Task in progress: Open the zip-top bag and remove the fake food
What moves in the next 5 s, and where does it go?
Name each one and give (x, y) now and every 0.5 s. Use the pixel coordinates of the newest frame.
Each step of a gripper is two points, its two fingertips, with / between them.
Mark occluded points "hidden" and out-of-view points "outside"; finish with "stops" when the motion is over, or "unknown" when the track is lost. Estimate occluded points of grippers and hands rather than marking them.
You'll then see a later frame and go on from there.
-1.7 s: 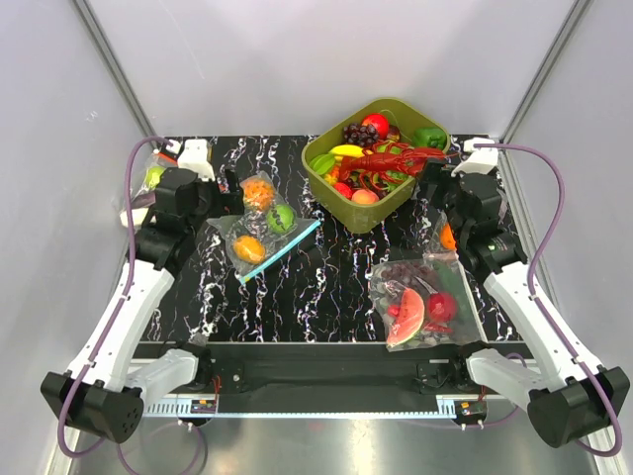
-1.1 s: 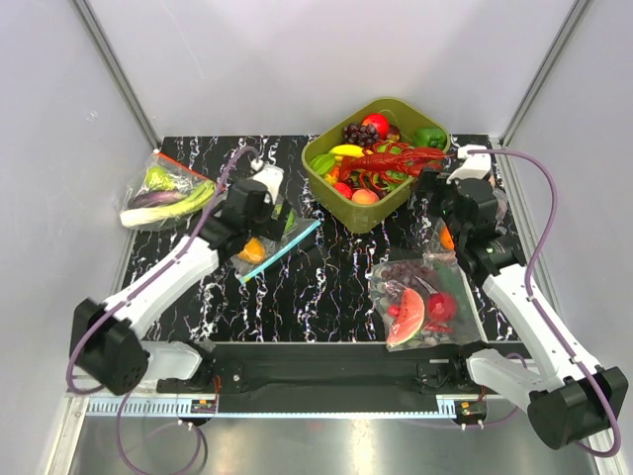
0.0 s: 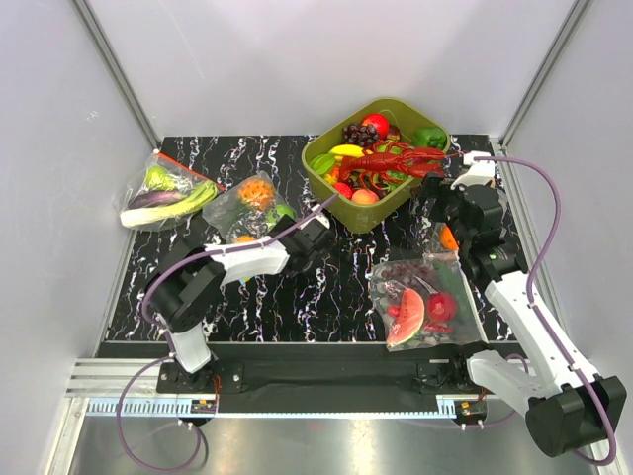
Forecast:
clear zip-top bag with blue zipper: (257, 227) (258, 226) (269, 228) (290, 241) (299, 259) (305, 262) (315, 262) (324, 255) (326, 254) stops
yellow-orange toy mango: (247, 246) (246, 246) (245, 245) hidden (265, 258) (274, 261) (286, 250) (298, 238) (302, 237) stops
small round green toy watermelon: (281, 219) (280, 216) (289, 223) (307, 247) (316, 266) (326, 268) (334, 263) (343, 257) (347, 259) stops
orange toy pineapple: (255, 196) (256, 196) (256, 196) hidden hidden (334, 278) (332, 282) (335, 282) (339, 282) stops
robot's left gripper: (266, 240)/(285, 256) (268, 243)/(270, 244) (272, 233)/(272, 233) (273, 235)/(273, 235) (286, 248)/(286, 248) (297, 247)/(297, 247) (271, 220)/(297, 239) (241, 228)/(272, 233) (260, 225)/(288, 227) (282, 227)/(299, 229) (297, 228)/(298, 228)
robot's right gripper: (414, 189)/(448, 192) (415, 189)/(450, 192) (394, 199)/(425, 194) (338, 223)/(359, 200) (312, 251)/(327, 223) (318, 256)/(328, 238) (332, 246)/(332, 246) (352, 234)/(352, 234) (351, 238)/(351, 238) stops

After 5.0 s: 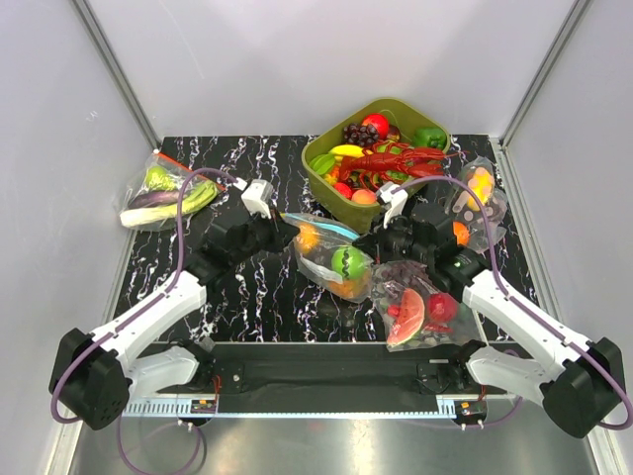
clear zip-top bag with blue zipper: (330, 255) (335, 258) (338, 260) (341, 259) (343, 255) (342, 266) (341, 269) stops
yellow-orange toy mango: (307, 237) (311, 237) (312, 239) (312, 240) (311, 240) (309, 250) (309, 259) (309, 263) stops
small round green toy watermelon: (348, 263) (346, 271) (350, 276) (356, 273) (363, 266) (360, 280) (366, 279) stops
robot's left gripper: (298, 228)/(298, 228) (301, 230)/(301, 230) (304, 234)/(304, 234) (308, 238)/(308, 238) (288, 221)/(313, 239) (298, 218)/(318, 241) (314, 232)/(322, 247) (319, 244)/(319, 244) stops
robot's right gripper: (354, 242)/(354, 242) (336, 221)/(354, 203) (308, 231)/(317, 219) (310, 226)/(310, 226) (316, 219)/(316, 219) (319, 231)/(319, 231) (321, 232)/(321, 232) (315, 237)/(322, 226) (305, 243)/(311, 227) (307, 238)/(308, 235) (309, 236)/(309, 236)

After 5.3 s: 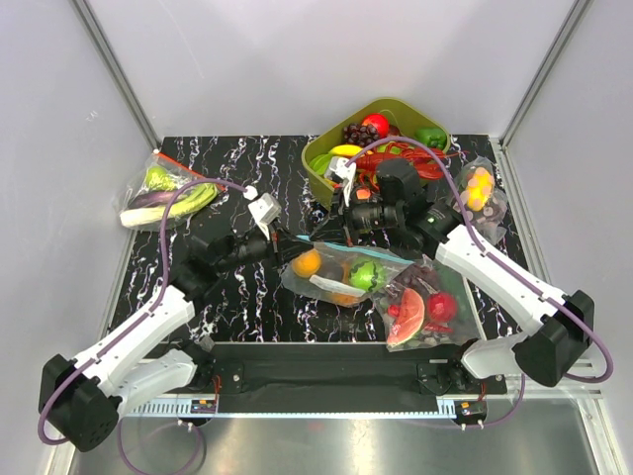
clear zip-top bag with blue zipper: (341, 271) (335, 267) (321, 260) (307, 254) (307, 253) (308, 251) (313, 251) (314, 251) (314, 251) (318, 242) (328, 231)
yellow-orange toy mango: (306, 262) (300, 256) (287, 249) (274, 243) (274, 244) (276, 247) (278, 249) (280, 249) (281, 249) (288, 237) (301, 220)
small round green toy watermelon: (367, 276) (359, 273) (344, 269) (329, 261) (331, 258) (335, 252) (340, 250) (341, 250) (341, 250) (341, 248) (343, 245)
orange toy pineapple: (345, 289) (340, 287) (329, 284) (317, 279) (318, 278) (321, 277) (322, 276) (322, 276) (322, 276) (328, 261) (341, 235)
robot's left gripper: (313, 242)/(313, 242) (301, 232)/(301, 232) (280, 223)/(280, 223) (263, 219)/(263, 219) (263, 222)/(263, 222) (271, 223)/(271, 223) (275, 224)/(275, 224) (278, 225)/(278, 225) (279, 225)/(279, 225) (260, 220)/(285, 227) (285, 230)/(307, 229)
robot's right gripper: (312, 235)/(312, 235) (323, 236)/(323, 236) (335, 237)/(335, 237) (356, 238)/(356, 238) (360, 246)/(370, 237) (342, 225)/(361, 206) (323, 220)/(339, 200) (322, 216)/(336, 198) (316, 223)/(323, 211) (323, 210)/(323, 210) (328, 207)/(328, 207)

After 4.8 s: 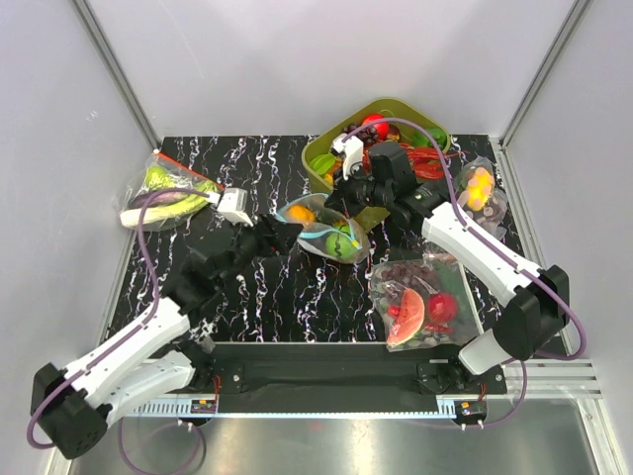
clear zip-top bag with blue zipper: (325, 230) (332, 233) (334, 233) (332, 232) (329, 233) (331, 234) (325, 236) (320, 240) (311, 247) stops
yellow-orange toy mango: (301, 216) (303, 228) (304, 234) (304, 238) (304, 238) (305, 237) (302, 242) (298, 248) (287, 256) (282, 259) (294, 244)
small round green toy watermelon: (341, 244) (347, 247) (356, 239) (353, 238) (349, 240) (352, 242) (348, 244) (344, 245) (333, 258) (330, 270) (328, 267)
orange toy pineapple: (339, 235) (344, 236) (344, 248) (342, 253) (340, 253) (341, 253) (340, 254) (340, 256) hidden hidden (330, 252)
robot's left gripper: (278, 223)/(301, 224) (288, 232)/(308, 229) (303, 232)/(304, 232) (306, 234)/(306, 234) (308, 233)/(308, 233) (306, 231)/(306, 231) (304, 235)/(304, 235) (299, 238)/(299, 238) (282, 242)/(282, 242) (281, 240)/(281, 240) (279, 236)/(279, 236)
robot's right gripper: (326, 203)/(326, 203) (328, 207)/(328, 207) (333, 206)/(333, 206) (344, 203)/(356, 195) (326, 207)/(338, 194) (313, 225)/(324, 216) (303, 243)/(317, 227) (295, 247)/(311, 227) (280, 267)/(291, 245) (282, 263)/(291, 251) (294, 245)/(304, 232)

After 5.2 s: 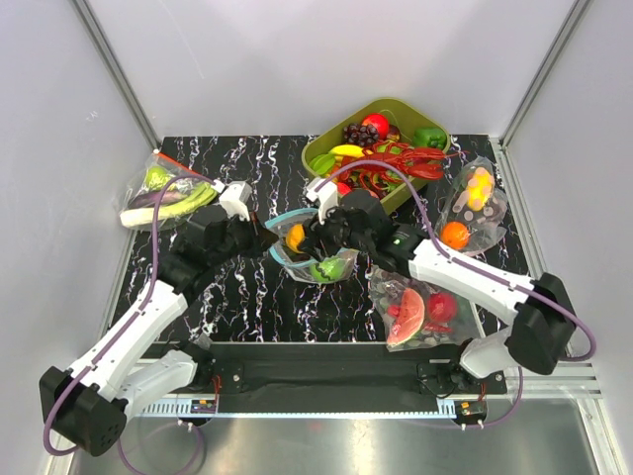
clear zip-top bag with blue zipper: (312, 247) (310, 248) (310, 247) (310, 246) (310, 246) (312, 248) (315, 252) (318, 262) (321, 268) (321, 263) (320, 261)
yellow-orange toy mango: (298, 238) (324, 192) (348, 138) (343, 139) (339, 152) hidden (339, 153) stops
small round green toy watermelon: (327, 266) (320, 269) (320, 268) (320, 267) (321, 267) (324, 267) (328, 270) (328, 280) (327, 292) (320, 292) (312, 288)
robot's left gripper: (277, 236)/(277, 236) (275, 235)/(275, 235) (274, 233)/(274, 233) (276, 228)/(276, 228) (277, 229)/(277, 229) (278, 229)/(278, 229) (285, 236)/(285, 236) (291, 246)/(291, 246) (292, 249)/(292, 249) (289, 258)/(289, 258) (287, 264)/(287, 264)
robot's right gripper: (300, 245)/(311, 232) (326, 203)/(340, 189) (349, 139)/(363, 132) (335, 139)/(355, 131) (337, 145)/(360, 136) (294, 205)/(309, 184) (300, 255)/(316, 238) (310, 271)/(332, 255) (309, 298)/(334, 282) (308, 293)/(335, 279) (301, 288)/(329, 272)

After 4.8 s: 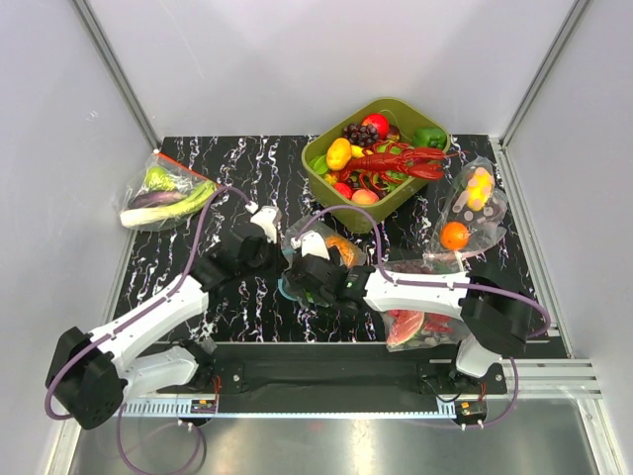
small round green toy watermelon: (313, 289) (311, 286) (310, 288) (307, 285) (309, 287) (315, 277) (327, 243) (342, 204) (357, 165) (346, 169) (346, 169)
robot's right gripper: (303, 291)/(331, 276) (298, 281)/(325, 266) (298, 289)/(324, 276) (292, 282)/(319, 271) (288, 283)/(315, 272) (292, 281)/(319, 268) (323, 220)/(352, 212) (354, 144)/(382, 142) (345, 161)/(374, 158) (347, 160)/(378, 154) (300, 242)/(315, 229)

